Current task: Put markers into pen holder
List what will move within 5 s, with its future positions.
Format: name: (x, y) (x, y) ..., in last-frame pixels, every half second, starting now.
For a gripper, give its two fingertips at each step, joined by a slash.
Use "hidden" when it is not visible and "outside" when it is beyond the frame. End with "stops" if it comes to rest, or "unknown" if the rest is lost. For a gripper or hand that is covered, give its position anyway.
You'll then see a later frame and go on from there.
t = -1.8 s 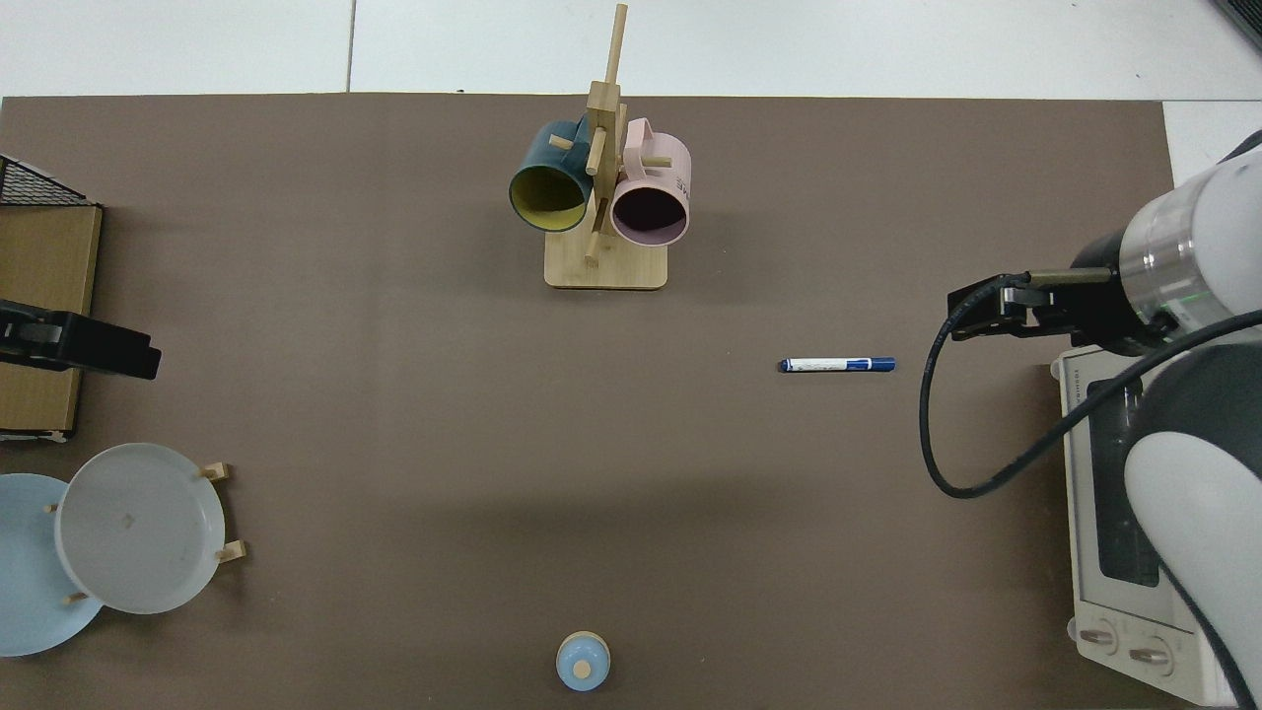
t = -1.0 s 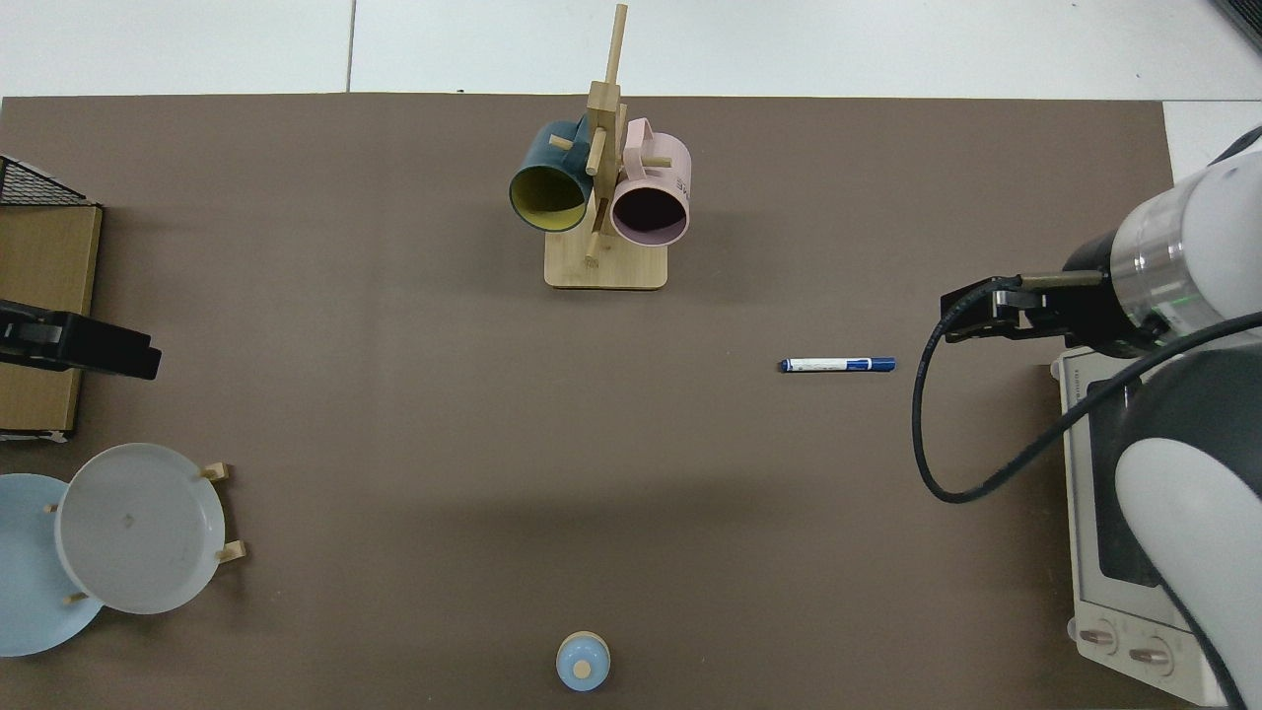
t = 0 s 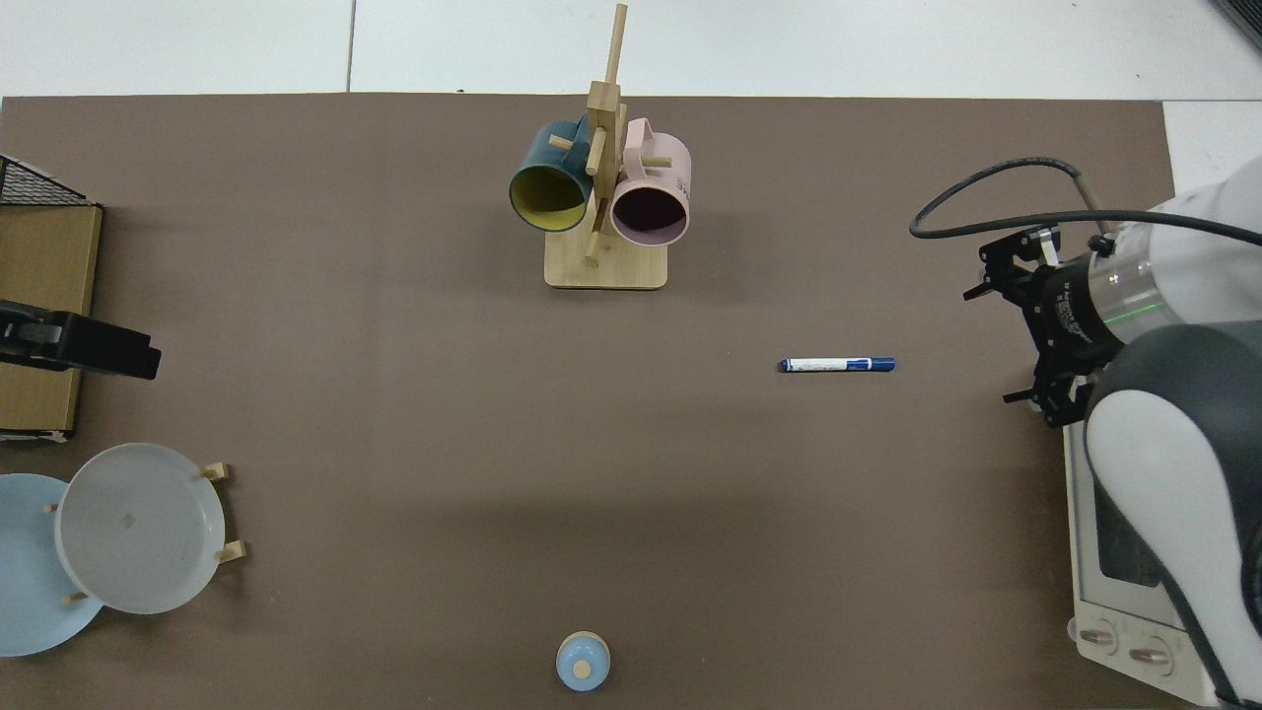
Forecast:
blue and white marker: (836, 365) (836, 365) (836, 365) (836, 365) (836, 364) (840, 358) (852, 351) (878, 352) (884, 372) (888, 392) (881, 400)
left gripper: (154, 365)/(16, 347) (154, 365)/(16, 347) (154, 365)/(16, 347) (154, 365)/(16, 347) (154, 365)/(16, 347) (154, 365)/(16, 347) (154, 365)/(16, 347) (154, 365)/(16, 347) (158, 367)/(20, 348) (164, 369)/(26, 349) (181, 371)/(43, 351)
right gripper: (964, 296)/(1006, 398) (903, 303)/(927, 395) (866, 304)/(885, 388) (843, 314)/(858, 388) (836, 332)/(846, 381) (848, 344)/(853, 367) (862, 339)/(868, 357) (894, 340)/(900, 358) (903, 357)/(909, 377) (910, 374)/(916, 396) (901, 383)/(907, 404)

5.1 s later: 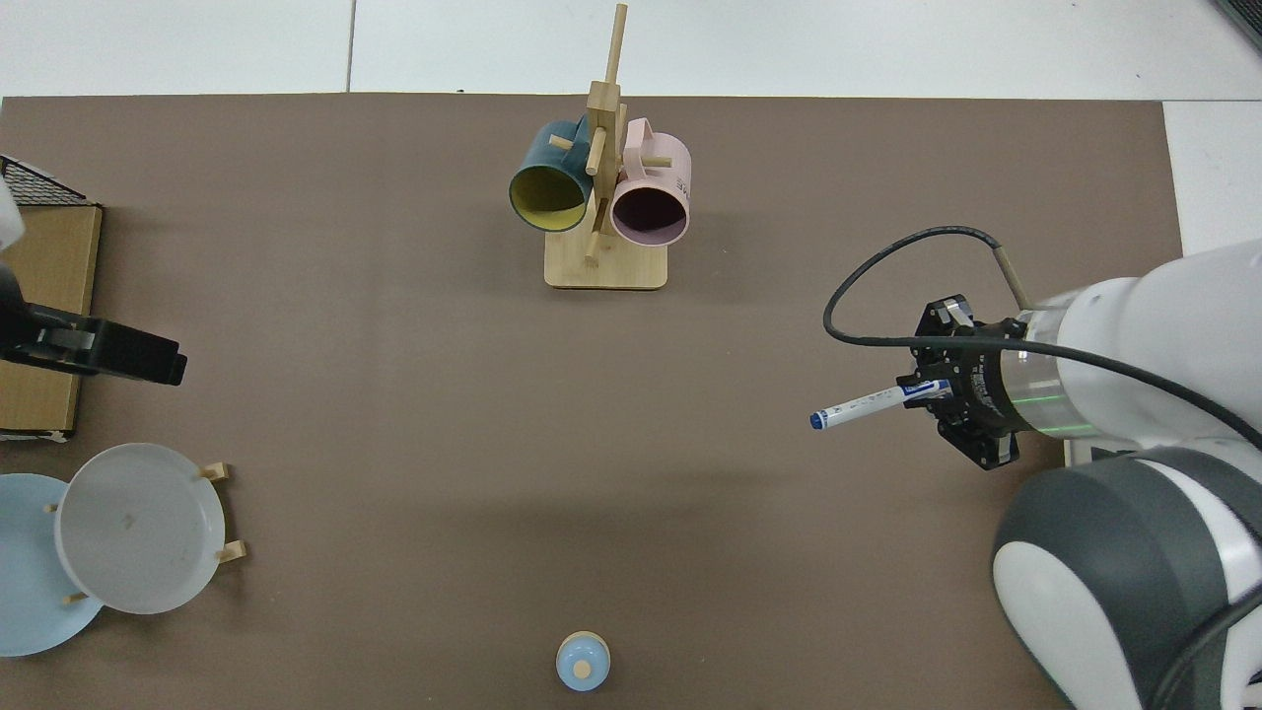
blue and white marker: (881, 400) (723, 459) (654, 481) (586, 461) (574, 452) (574, 450) (573, 446) (572, 442) (572, 440) (576, 424) (568, 415)
left gripper: (181, 371)/(43, 351) (292, 397)/(188, 343) (353, 386)/(294, 305) (499, 430)/(466, 372) (554, 460)/(530, 403) (566, 465)/(549, 415) (577, 456)/(566, 427) (582, 448)/(576, 430) (582, 446)/(576, 428) (573, 434)/(567, 416) (562, 427)/(556, 409)
right gripper: (901, 383)/(907, 404) (749, 440)/(755, 463) (683, 463)/(688, 486) (616, 445)/(620, 467) (603, 437)/(607, 458) (602, 433)/(606, 455) (598, 429)/(602, 450) (594, 424)/(599, 448) (592, 413)/(603, 460) (729, 360)/(779, 446) (817, 347)/(905, 427)

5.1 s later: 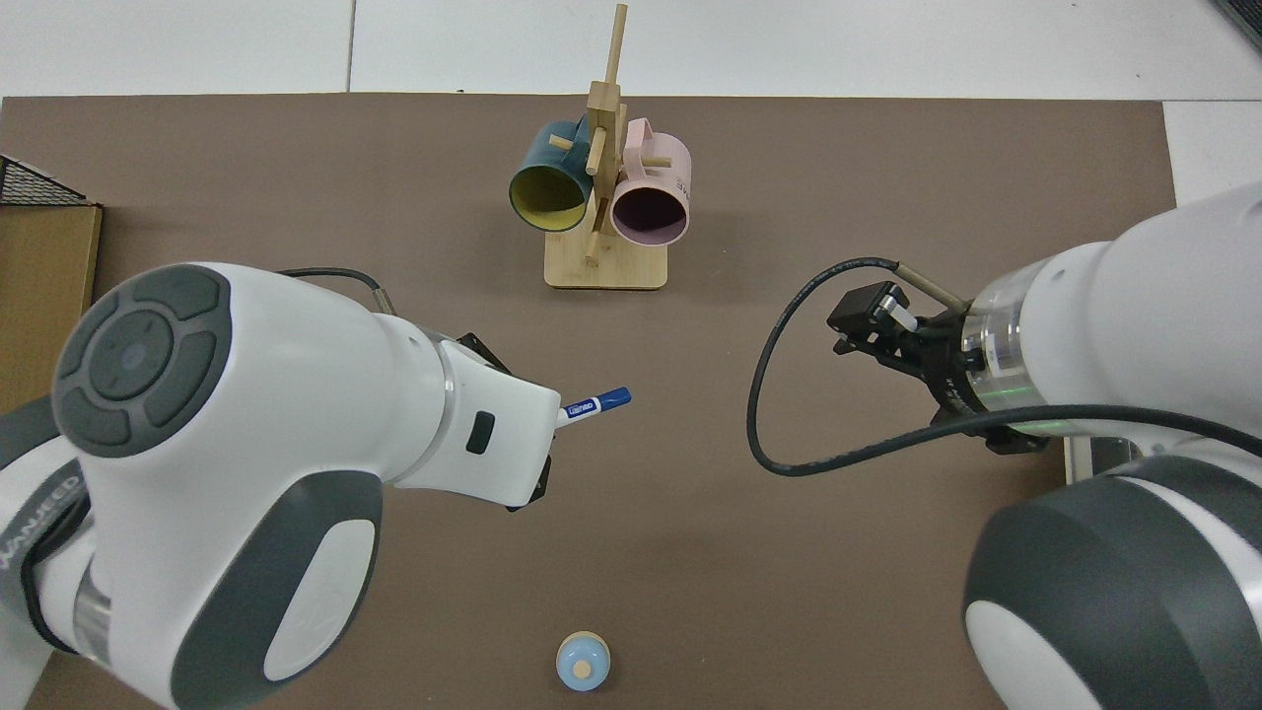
blue and white marker: (564, 414) (499, 414) (343, 393) (221, 371) hidden hidden hidden hidden hidden hidden hidden
left gripper: (558, 426)/(552, 408) (495, 424)/(489, 406) (342, 402)/(337, 384) (225, 379)/(219, 361) outside outside outside outside outside outside outside
right gripper: (834, 349)/(933, 422) (771, 406)/(893, 418) (800, 434)/(930, 430) (822, 428)/(952, 424) (846, 418)/(974, 414) (854, 414)/(982, 410) (864, 410)/(992, 406) (930, 390)/(1058, 391) (943, 387)/(1071, 389) stops

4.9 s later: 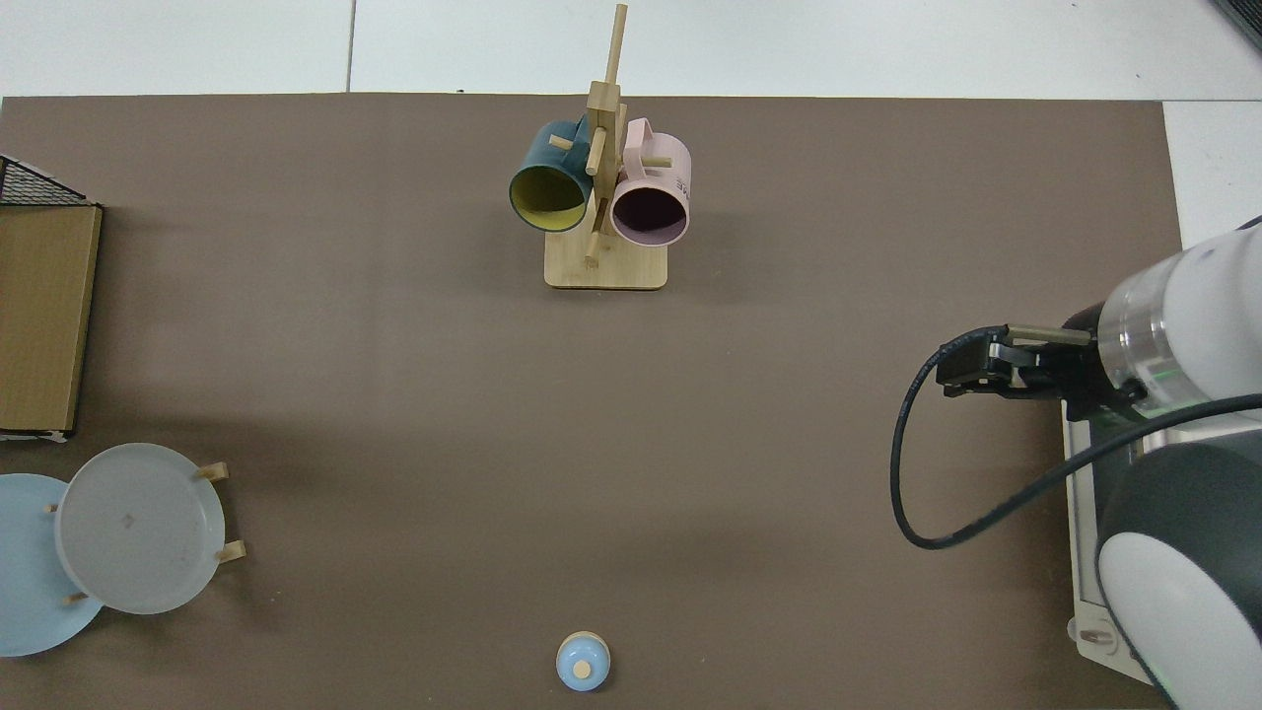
left gripper: outside outside outside outside outside outside outside (99, 396)/(0, 377) (108, 392)/(0, 375) (139, 389)/(4, 371) (154, 394)/(18, 372)

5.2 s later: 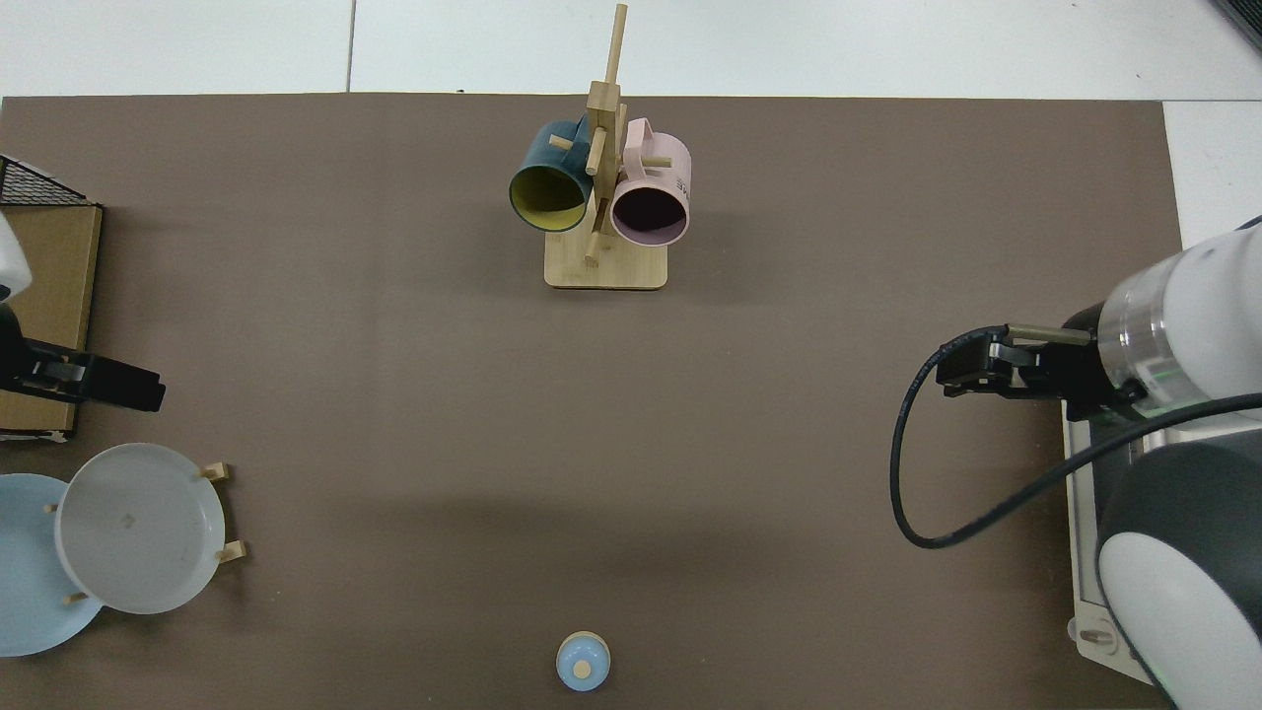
right gripper: (943, 387)/(1071, 389) (943, 387)/(1071, 389) (943, 387)/(1071, 389) (958, 383)/(1085, 386) (982, 377)/(1108, 383) (972, 382)/(1100, 384) (1027, 365)/(1154, 369) (1037, 353)/(1163, 357) (1029, 353)/(1155, 357) (1028, 361)/(1154, 363) (1033, 363)/(1159, 365)

